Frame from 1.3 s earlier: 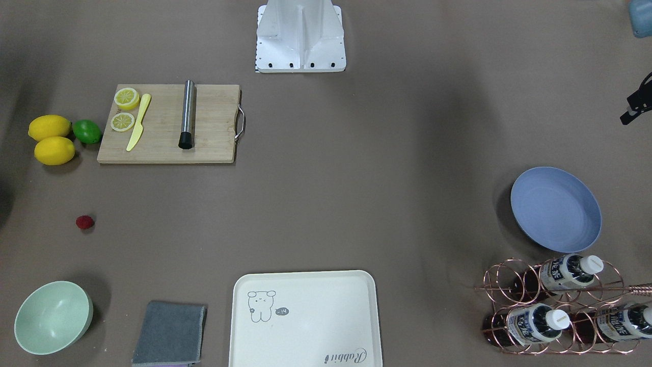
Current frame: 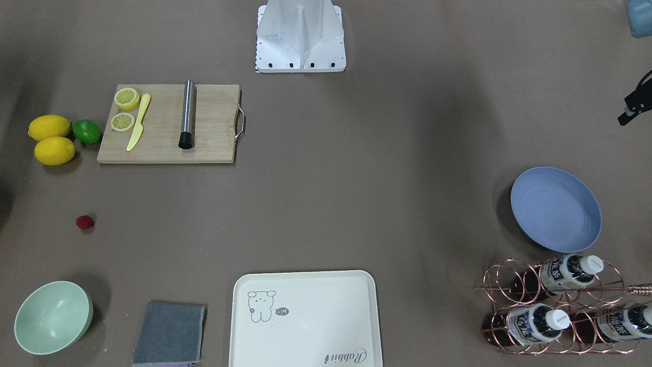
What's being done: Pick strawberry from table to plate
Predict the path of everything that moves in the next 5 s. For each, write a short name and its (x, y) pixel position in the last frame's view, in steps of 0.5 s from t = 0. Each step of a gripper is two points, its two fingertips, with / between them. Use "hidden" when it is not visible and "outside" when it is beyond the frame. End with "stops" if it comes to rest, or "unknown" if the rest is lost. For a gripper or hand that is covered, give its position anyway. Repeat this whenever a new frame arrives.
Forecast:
blue plate: (556, 209) (556, 209) (556, 209) (556, 209) (556, 209) (556, 209) (552, 206) (544, 202) (522, 198) (456, 184) (392, 173)
robot's left gripper: outside/(621, 124) outside/(621, 123) outside/(623, 132) (643, 183)/(606, 177) (611, 203)/(580, 196) (608, 204)/(580, 198) (601, 204)/(580, 201) (588, 205)/(587, 204) (573, 201)/(572, 201) (508, 177)/(507, 177) (410, 163)/(409, 163)
robot's right gripper: outside outside outside outside outside outside outside outside outside (42, 170)/(0, 182) (99, 203)/(57, 210)

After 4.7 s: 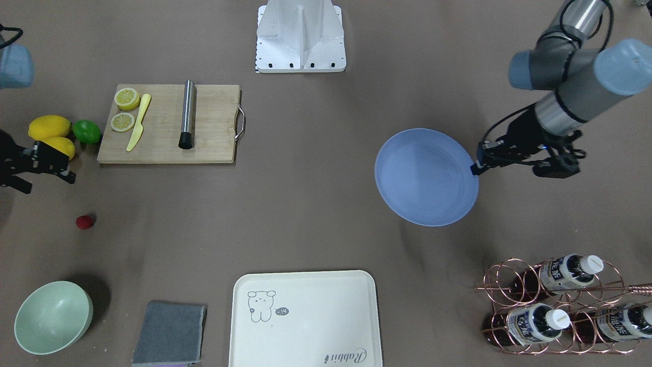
blue plate: (427, 177) (377, 172) (328, 166) (329, 171) stops
red strawberry: (85, 222) (85, 222) (85, 222) (87, 222) (163, 208) (247, 192) (331, 176) (353, 173) stops
robot's left gripper: (475, 172)/(474, 172) (392, 161)/(391, 161) (374, 158)/(373, 158) (374, 158)/(371, 158) (401, 158)/(376, 158) (447, 167)/(420, 166) (469, 169)/(442, 167) (481, 170)/(453, 168) (546, 172)/(516, 168) (632, 157)/(598, 151) outside/(618, 141)
robot's right gripper: (72, 180)/(30, 191) (97, 211)/(56, 218) (95, 221)/(60, 227) (96, 224)/(80, 227) (144, 217)/(130, 220) (249, 171)/(236, 173) (302, 150)/(281, 151) (244, 171)/(207, 174) (109, 182)/(66, 189) outside outside

